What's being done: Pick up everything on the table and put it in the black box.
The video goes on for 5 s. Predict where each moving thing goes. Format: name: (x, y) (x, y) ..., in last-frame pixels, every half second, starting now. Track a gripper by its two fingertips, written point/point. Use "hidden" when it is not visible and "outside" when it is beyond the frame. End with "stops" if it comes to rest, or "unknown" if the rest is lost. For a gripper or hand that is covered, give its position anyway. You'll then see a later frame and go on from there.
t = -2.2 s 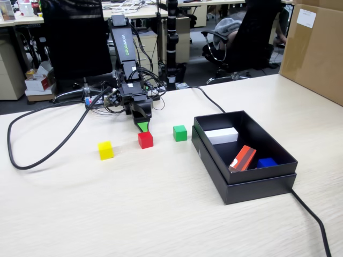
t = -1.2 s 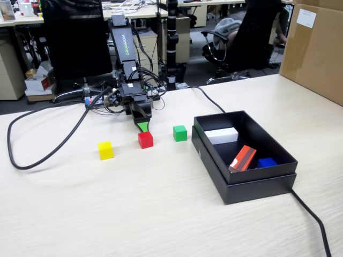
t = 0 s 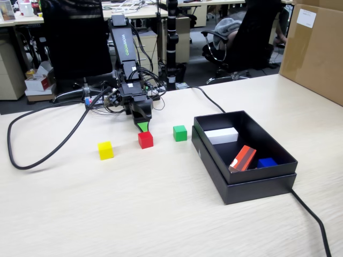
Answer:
yellow cube: (106, 150) (106, 150) (106, 150) (106, 150) (106, 150) (106, 150) (106, 150) (106, 150) (106, 150) (121, 137) (146, 113)
black robot gripper: (146, 134)/(147, 120) (146, 130)/(149, 120) (146, 113)/(149, 107) (137, 93)/(138, 90) (119, 106)/(117, 108) (104, 130)/(101, 137) (101, 144)/(96, 152) (105, 150)/(100, 162) (107, 152)/(104, 163) (121, 139)/(121, 148) (145, 116)/(149, 122)

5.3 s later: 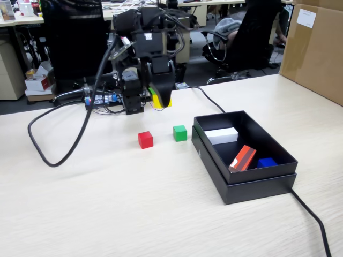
yellow cube: (161, 100) (218, 106) (217, 136) (215, 146) (214, 150) stops
red cube: (146, 140) (146, 140) (146, 140) (146, 140) (146, 140) (146, 140) (146, 140) (146, 140) (146, 140) (146, 138) (152, 125)
black robot gripper: (159, 103)/(165, 106) (215, 110)/(226, 111) (215, 138)/(224, 142) (215, 121)/(228, 123) (189, 112)/(202, 115) (147, 109)/(156, 116) (140, 114)/(145, 122) (141, 125)/(147, 133) (143, 135)/(148, 145) (144, 139)/(146, 148) (150, 126)/(152, 131)

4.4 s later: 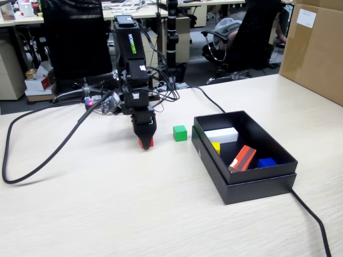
red cube: (146, 140) (145, 133) (180, 90) (219, 105) (233, 119) (227, 131) (227, 141) (229, 145) stops
black robot gripper: (144, 141)/(147, 149) (143, 134)/(144, 140) (175, 95)/(183, 95) (214, 110)/(227, 109) (228, 124)/(244, 120) (223, 133)/(237, 133) (219, 126)/(239, 126) (202, 106)/(224, 102) (178, 103)/(195, 102) (172, 116)/(185, 120) (174, 120)/(186, 126)

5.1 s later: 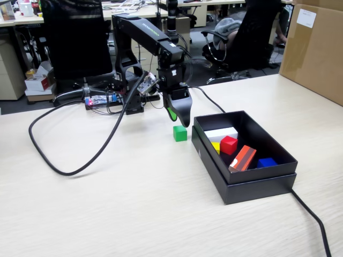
green cube: (180, 133) (180, 133) (179, 130) (178, 126) (178, 117) (196, 99) (218, 116) (223, 130) (225, 137) stops
black robot gripper: (175, 120)/(186, 126) (176, 129)/(188, 135) (175, 128)/(185, 134) (175, 126)/(182, 133) (175, 119)/(181, 125) (192, 104)/(202, 105) (214, 121)/(227, 121) (216, 131)/(234, 131) (211, 127)/(235, 122) (200, 115)/(224, 109) (162, 126)/(179, 125)

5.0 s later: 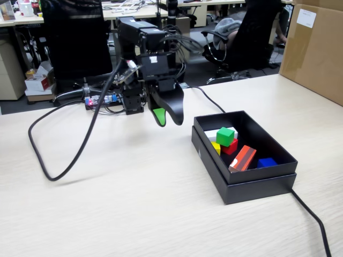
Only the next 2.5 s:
black robot gripper: (162, 126)/(179, 125) (150, 130)/(161, 126) (146, 132)/(154, 124) (143, 134)/(147, 122) (144, 134)/(145, 119) (143, 134)/(145, 119)

